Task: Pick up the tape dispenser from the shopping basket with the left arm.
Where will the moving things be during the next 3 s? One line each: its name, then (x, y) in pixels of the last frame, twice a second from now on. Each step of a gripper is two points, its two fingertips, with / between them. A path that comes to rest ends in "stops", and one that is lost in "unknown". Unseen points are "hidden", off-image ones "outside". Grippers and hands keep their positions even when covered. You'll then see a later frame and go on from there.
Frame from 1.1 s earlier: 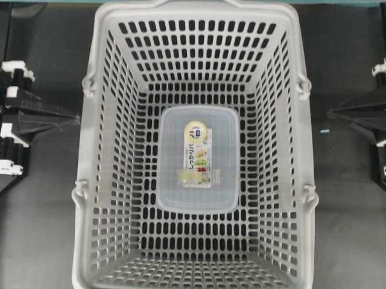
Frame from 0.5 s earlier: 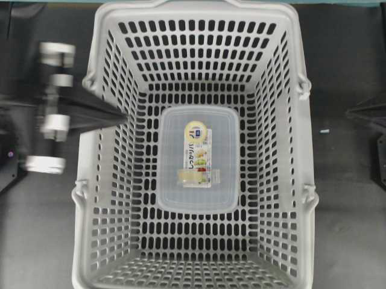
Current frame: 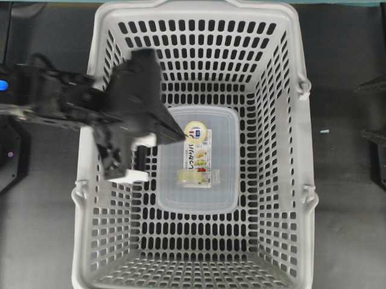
clear tape dispenser with yellowish tape: (198, 176) (198, 176) (198, 176) (204, 162) (210, 145) stops
left gripper: (185, 136)/(184, 140) (191, 141)/(193, 181) (193, 149)/(194, 189) (197, 144)/(198, 173) (202, 136)/(203, 153) (204, 135)/(205, 149) (204, 136)/(205, 150)
right gripper: (355, 90)/(362, 134) (356, 91)/(362, 133) (354, 92)/(361, 134) (354, 93)/(361, 134) (354, 94)/(361, 135) (353, 96)/(360, 136) (352, 97)/(358, 137)

